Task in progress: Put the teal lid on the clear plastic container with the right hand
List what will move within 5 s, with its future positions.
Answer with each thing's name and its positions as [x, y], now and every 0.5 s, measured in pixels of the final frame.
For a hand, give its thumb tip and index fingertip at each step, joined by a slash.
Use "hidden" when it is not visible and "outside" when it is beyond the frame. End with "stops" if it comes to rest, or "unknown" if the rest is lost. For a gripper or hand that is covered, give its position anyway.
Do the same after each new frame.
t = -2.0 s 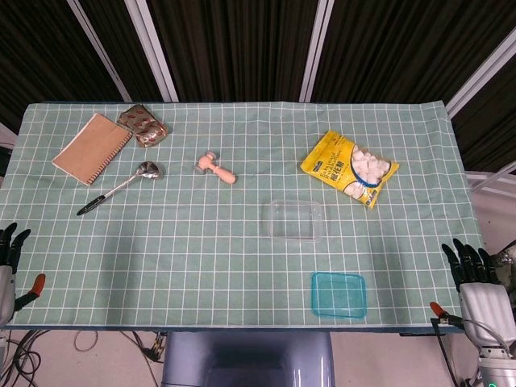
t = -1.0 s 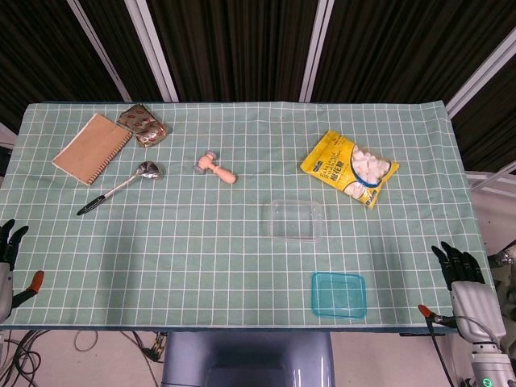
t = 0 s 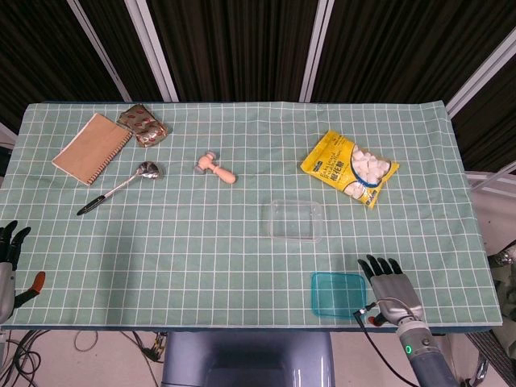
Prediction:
right robot hand: [370, 319]/[359, 260] [355, 318]/[348, 260] [349, 321]/[346, 263] [347, 322]/[343, 266] [343, 322]/[339, 266] [341, 322]/[337, 266] [339, 322]/[335, 266] [338, 323]/[335, 268] [336, 322]/[334, 267] stops

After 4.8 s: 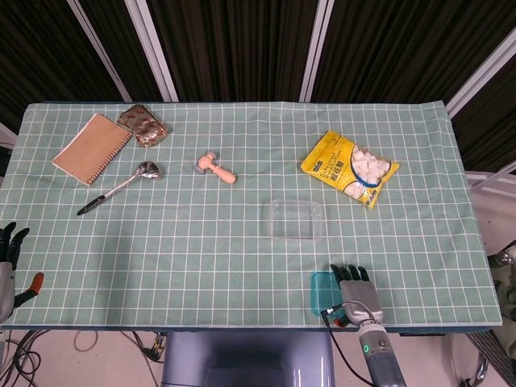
teal plastic lid: [339, 294] [338, 294] [338, 293] [338, 293] [338, 293] [339, 293] [341, 289] [354, 273] [363, 245] [353, 222] [339, 212]
right robot hand: [335, 321]/[331, 265] [334, 321]/[330, 265] [334, 321]/[331, 264] [334, 320]/[330, 264] [335, 321]/[331, 264] [335, 321]/[331, 264] [338, 317]/[334, 260] [350, 302]/[348, 243] [358, 274]/[359, 214] [349, 250]/[349, 191] [336, 237]/[333, 181]

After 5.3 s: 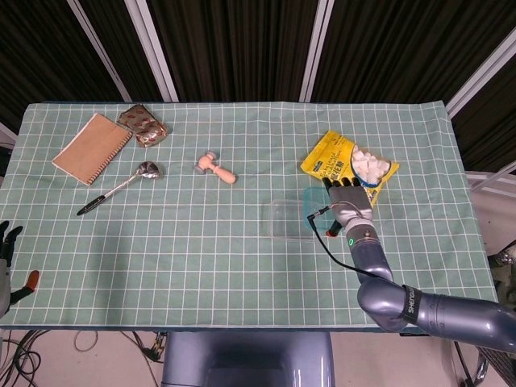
teal plastic lid: [331, 210] [314, 215] [310, 214] [299, 219] [296, 219] stops
right robot hand: [327, 234]/[323, 179] [311, 239]/[307, 186] [303, 238]/[302, 185] [294, 243]/[291, 189] [290, 243]/[288, 189] [289, 243]/[287, 189] [290, 242]/[287, 189] [292, 242]/[290, 189] [290, 243]/[287, 191] stops

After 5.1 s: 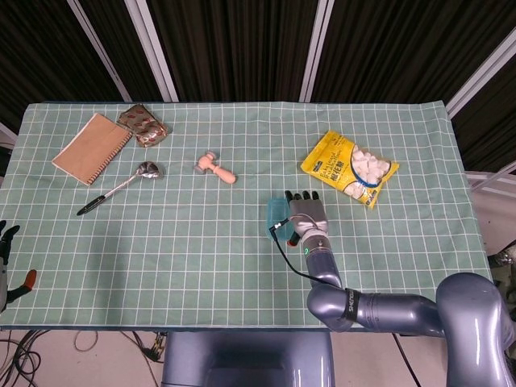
right robot hand: [288, 244]/[285, 191] [288, 244]/[286, 191] [290, 244]/[287, 193] [295, 245]/[291, 194] [300, 242]/[296, 195] [301, 228]/[299, 208] [306, 229]/[306, 226] [313, 232]/[313, 229] [308, 234]/[308, 232] stops

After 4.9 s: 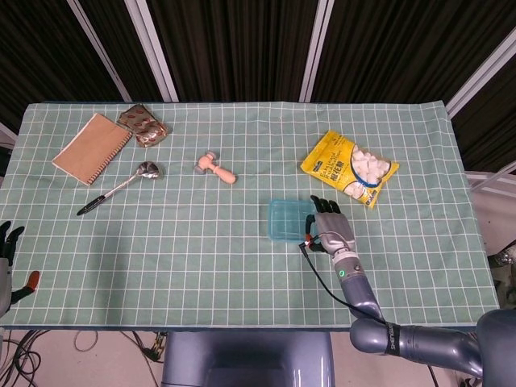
right robot hand: [307, 235]/[308, 232] [308, 226]/[308, 223] [310, 208]/[310, 205] [310, 201]/[310, 199] [309, 206]/[310, 203] [312, 208]/[313, 205] [309, 208]/[310, 206] [305, 210]/[305, 208] [298, 214]/[298, 212] [288, 221]/[288, 219] [278, 230]/[278, 228]

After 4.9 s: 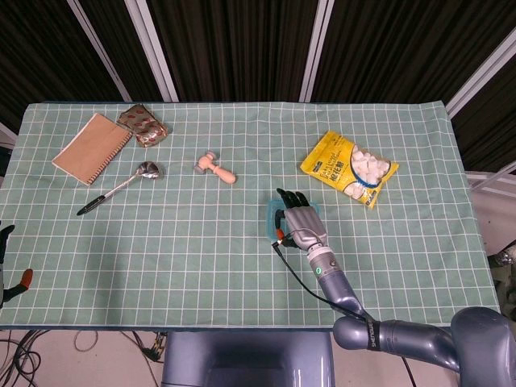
right robot hand: [278, 230]/[278, 227] [280, 231]/[280, 228] [281, 235]/[280, 233] [279, 237]/[279, 235] [284, 223]/[283, 220] [287, 209]/[287, 206] [282, 207]/[282, 204] [279, 206]/[279, 203] stops

